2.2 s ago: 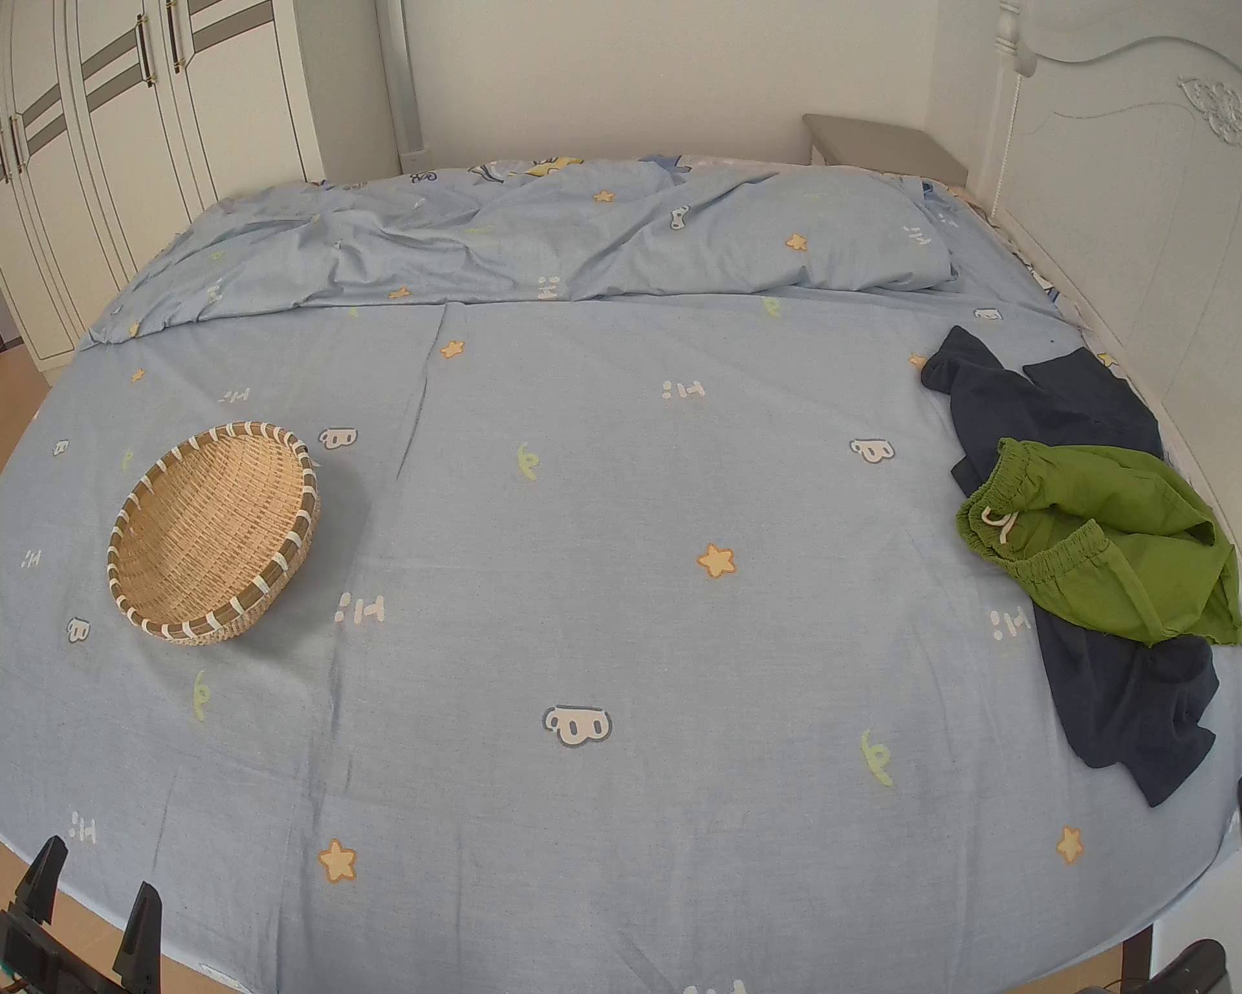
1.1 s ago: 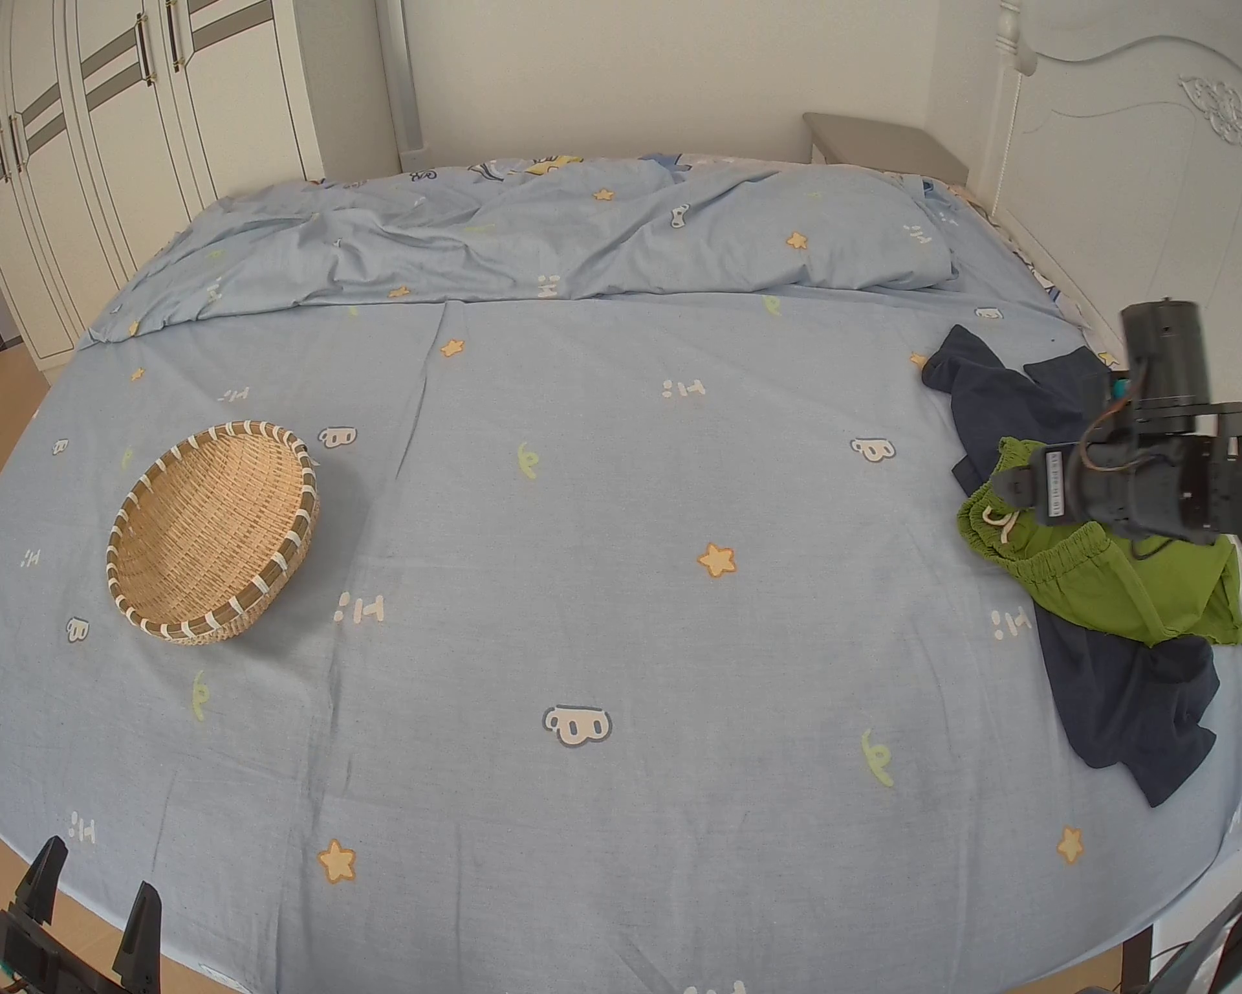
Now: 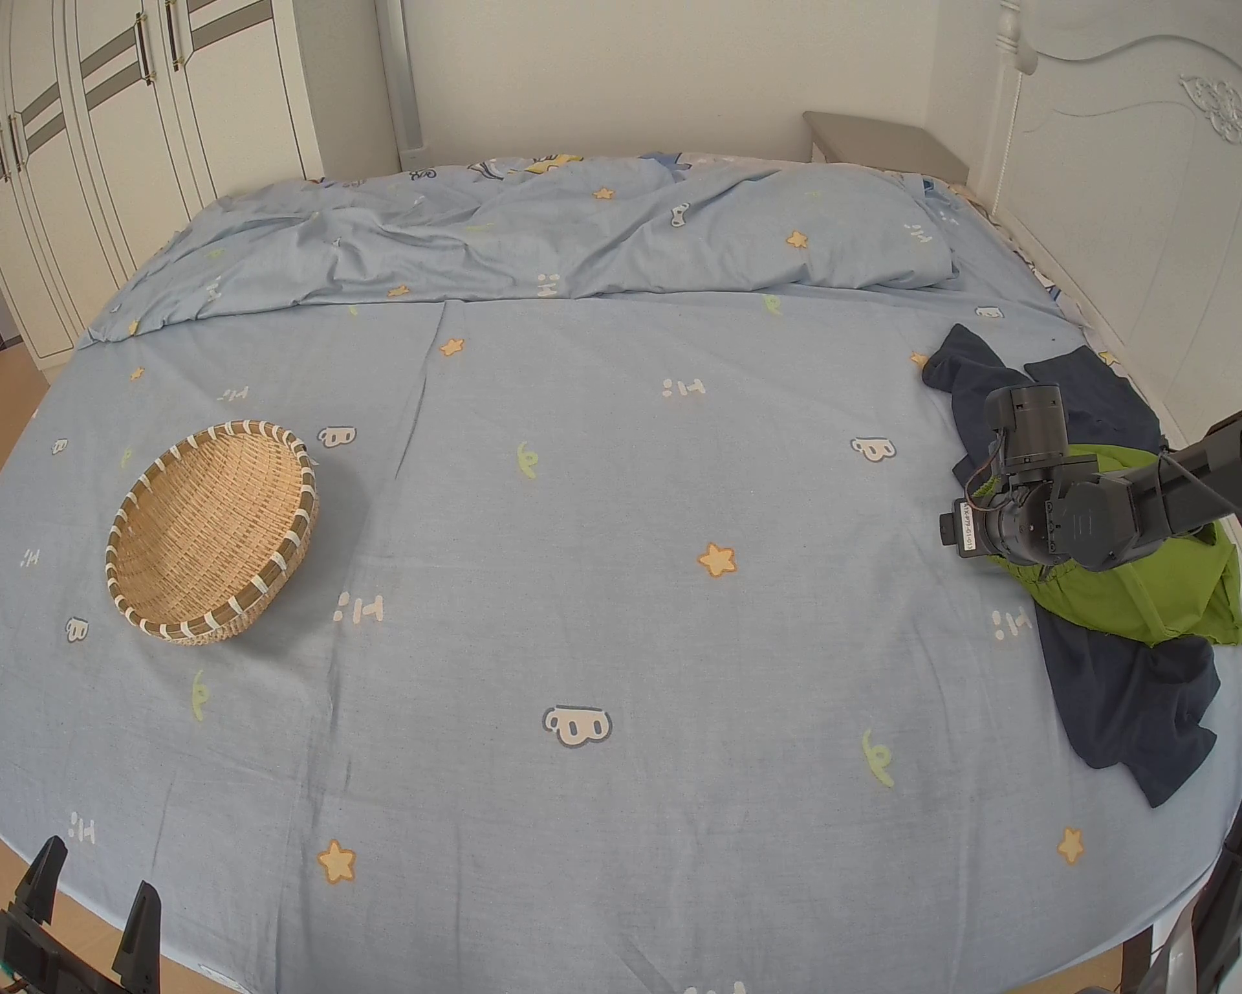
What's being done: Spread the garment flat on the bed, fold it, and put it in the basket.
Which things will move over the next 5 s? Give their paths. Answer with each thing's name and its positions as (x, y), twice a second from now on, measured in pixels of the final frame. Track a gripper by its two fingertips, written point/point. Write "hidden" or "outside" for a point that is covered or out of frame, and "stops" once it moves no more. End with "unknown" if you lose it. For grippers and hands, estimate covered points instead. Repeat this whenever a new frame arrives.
green shorts: (1108, 538) (1108, 538) (1108, 538) (1113, 539) (1120, 549) (1081, 548) (990, 554) (891, 614) (816, 661) (800, 674) (800, 674)
robot's left gripper: (57, 833)/(143, 881) (57, 833)/(143, 881) (57, 833)/(143, 881) (57, 833)/(143, 881) (56, 833)/(143, 881) (57, 833)/(143, 881) (57, 833)/(144, 881) (57, 833)/(144, 881) (57, 833)/(143, 881) (58, 833)/(146, 883) (9, 775)/(48, 848)
robot's right gripper: (942, 527)/(1024, 512) (937, 528)/(1017, 514) (974, 521)/(984, 519) (987, 512)/(994, 511) (1036, 459)/(1044, 459) (998, 379)/(1006, 385) (884, 299)/(895, 307) (703, 420)/(716, 425) (574, 492)/(698, 524) (676, 471)/(796, 517) (846, 458)/(933, 518)

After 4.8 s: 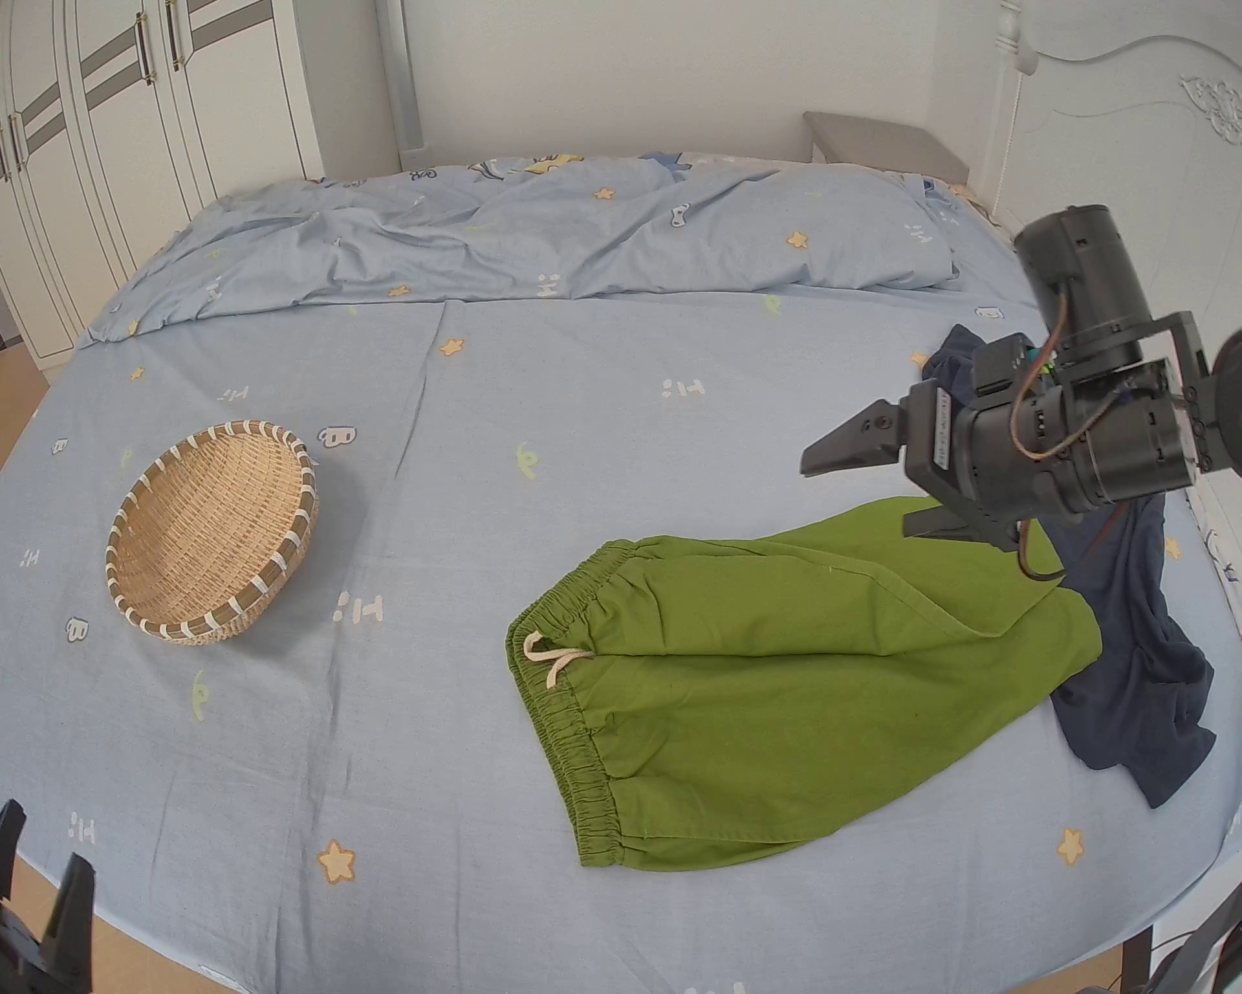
green shorts: (800, 674) (800, 674) (800, 674) (800, 674) (800, 674) (800, 674) (800, 674) (800, 674) (767, 693) (717, 730) (686, 749)
robot's left gripper: (14, 796)/(77, 852) (145, 782)/(137, 830) (455, 850)/(508, 841) (568, 870)/(642, 842) (555, 859)/(624, 823) (571, 849)/(636, 813) (582, 834)/(652, 793) (611, 808)/(618, 803) (496, 798)/(501, 791) (384, 809)/(388, 803) (359, 797)/(363, 791)
robot's right gripper: (803, 466)/(901, 523) (895, 483)/(971, 538) (906, 518)/(975, 565) (901, 547)/(966, 587) (901, 552)/(966, 592) (904, 549)/(968, 589) (907, 544)/(970, 586) (910, 541)/(973, 584) (908, 568)/(972, 608) (942, 719)/(1002, 734) (937, 790)/(987, 796)

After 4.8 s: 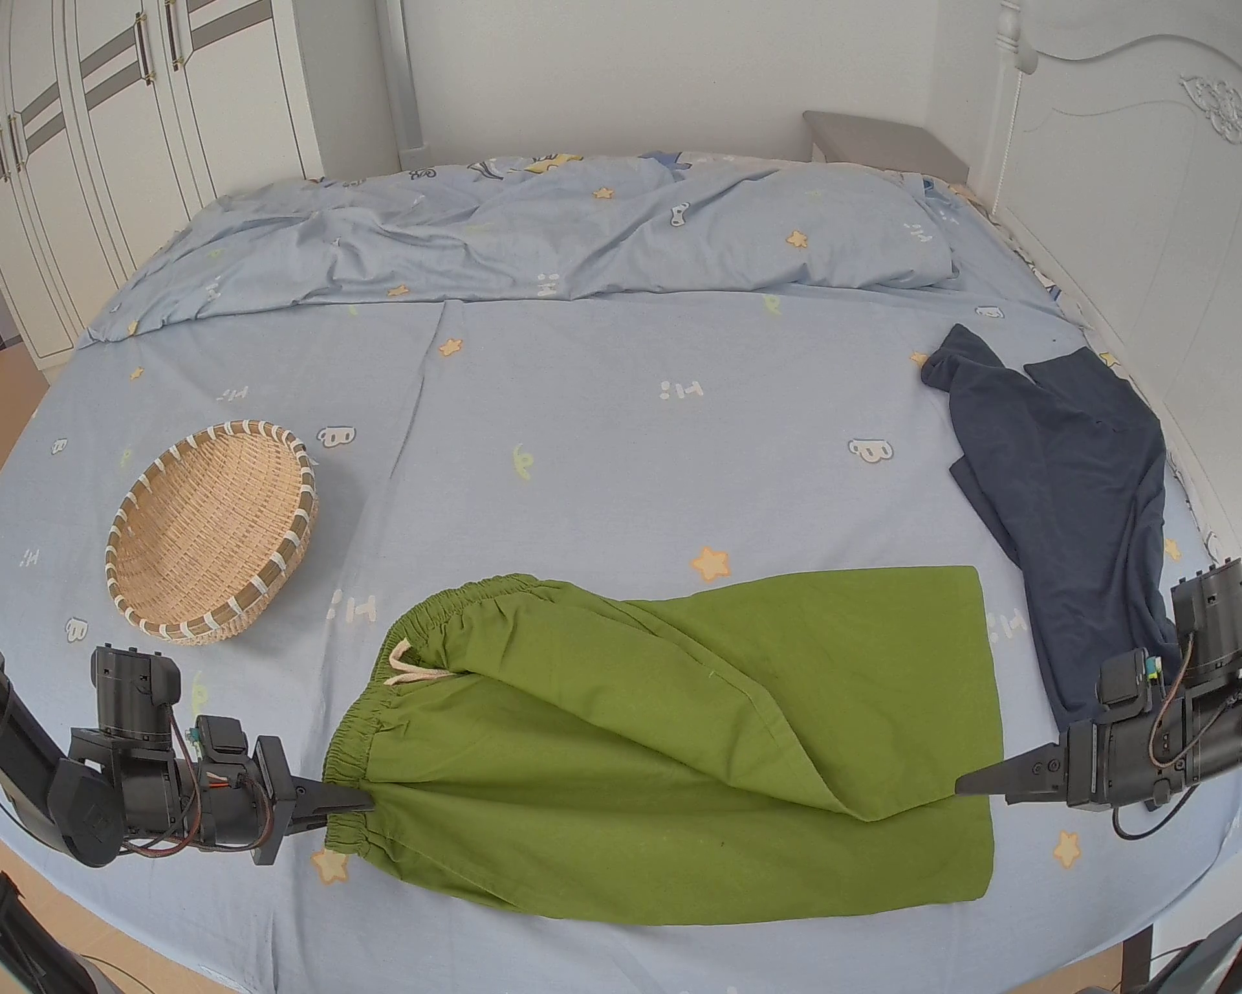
green shorts: (687, 751) (686, 746) (684, 740) (683, 734) (685, 739) (687, 744) (687, 744) (687, 745) (687, 747) (686, 774) (684, 800)
robot's left gripper: (359, 800)/(363, 793) (359, 794)/(362, 787) (358, 792)/(362, 786) (356, 793)/(359, 786) (353, 796)/(357, 790) (353, 802)/(356, 796) (353, 803)/(357, 797) (353, 805)/(357, 799) (354, 807)/(358, 801) (343, 845)/(347, 839) (334, 884)/(340, 880)
robot's right gripper: (953, 788)/(1001, 794) (899, 789)/(951, 795) (882, 716)/(926, 733) (909, 652)/(949, 679) (961, 696)/(993, 728) (947, 850)/(984, 857) (923, 870)/(961, 876) (910, 868)/(949, 876) (934, 873)/(937, 873) (952, 890)/(955, 891) (970, 923)/(973, 923)

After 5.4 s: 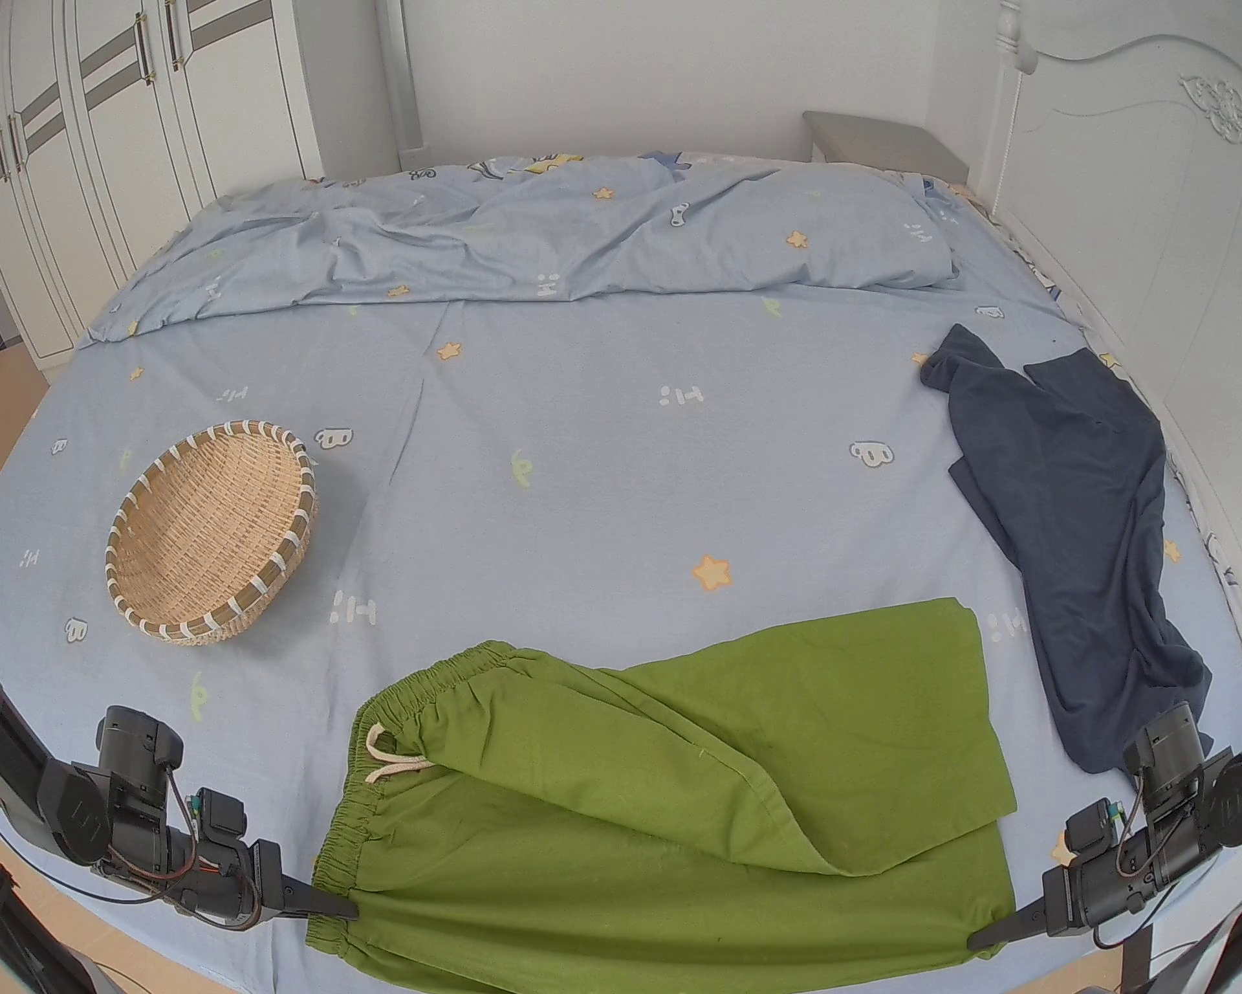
green shorts: (683, 821) (677, 821) (673, 821) (673, 821) (673, 821) (673, 821) (662, 813) (649, 804) stops
robot's left gripper: (338, 904)/(344, 902) (319, 913)/(365, 896) (287, 846)/(335, 815) (301, 625)/(355, 591) (373, 634)/(433, 603) (432, 684)/(497, 660) (462, 679)/(469, 676) (416, 649)/(424, 646) (391, 635)/(399, 632) (397, 633)/(404, 630) (387, 654)/(446, 628)
robot's right gripper: (970, 942)/(974, 942) (944, 945)/(991, 941) (970, 878)/(1012, 864) (1025, 656)/(1057, 640) (989, 674)/(1026, 649) (979, 704)/(1017, 674) (968, 723)/(1006, 689) (971, 717)/(1009, 685) (960, 717)/(1003, 698) (924, 770)/(974, 760) (913, 789)/(964, 778)

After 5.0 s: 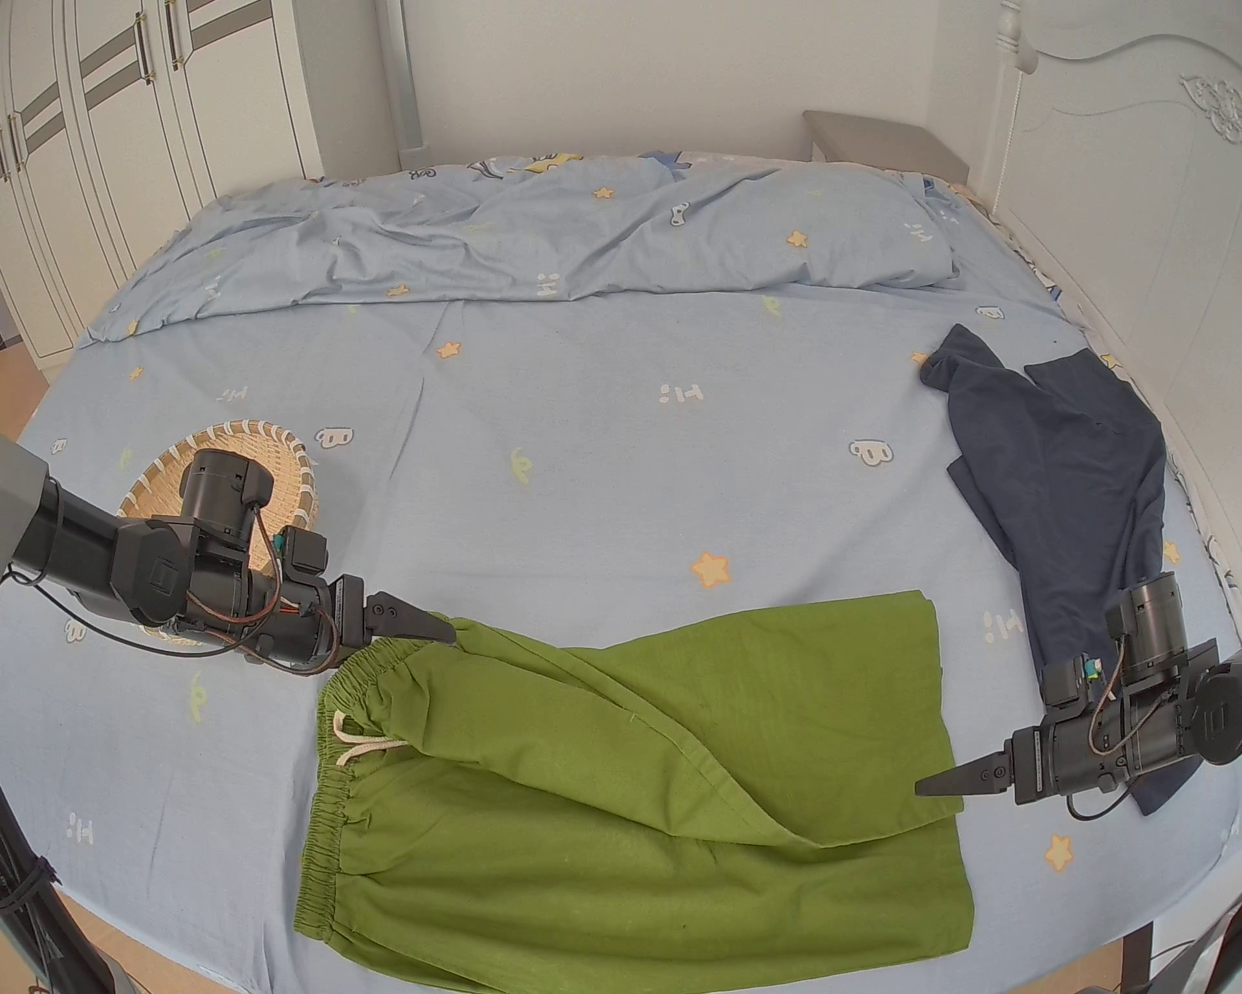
green shorts: (640, 802) (640, 802) (640, 802) (640, 802) (633, 788) (626, 777) stops
robot's left gripper: (387, 654)/(446, 628) (411, 638)/(468, 612) (414, 632)/(466, 608) (431, 618)/(437, 615) (406, 559)/(411, 555) (375, 532)/(380, 527) (359, 517)/(364, 512) stops
robot's right gripper: (913, 789)/(964, 778) (914, 787)/(964, 775) (914, 785)/(964, 773) (911, 788)/(962, 776) (917, 778)/(967, 767) (918, 721)/(966, 706) (890, 716)/(939, 691) (869, 782)/(918, 741) (869, 799)/(917, 750) (853, 793)/(902, 745) (859, 790)/(890, 762)

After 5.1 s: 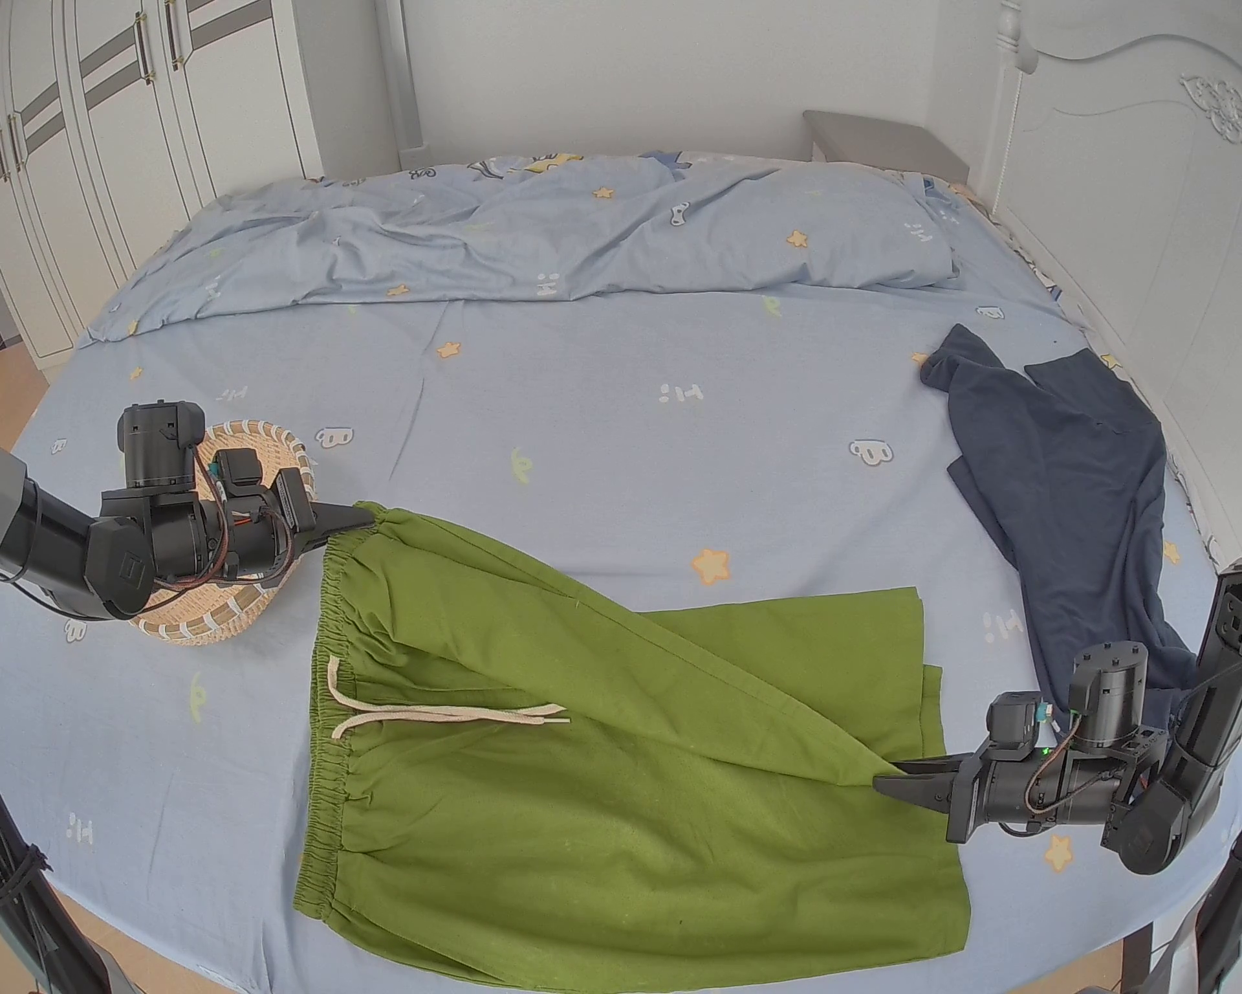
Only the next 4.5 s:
green shorts: (621, 771) (621, 771) (627, 758) (637, 741) (644, 737) (640, 724) (636, 707) (632, 697) (629, 687) (627, 681)
robot's left gripper: (358, 517)/(363, 512) (358, 520)/(363, 515) (357, 522)/(362, 517) (353, 510)/(358, 505) (354, 514)/(359, 509) (346, 491)/(351, 486) (332, 476)/(336, 471) (335, 477)/(339, 472) (349, 460)/(353, 456) (348, 455)/(352, 451)
robot's right gripper: (869, 781)/(881, 770) (876, 766)/(881, 762) (921, 710)/(925, 707) (996, 594)/(999, 591) (1018, 603)/(1020, 599) (979, 531)/(982, 530) (913, 450)/(918, 450) (903, 411)/(908, 412) (885, 414)/(889, 415) (875, 431)/(879, 432)

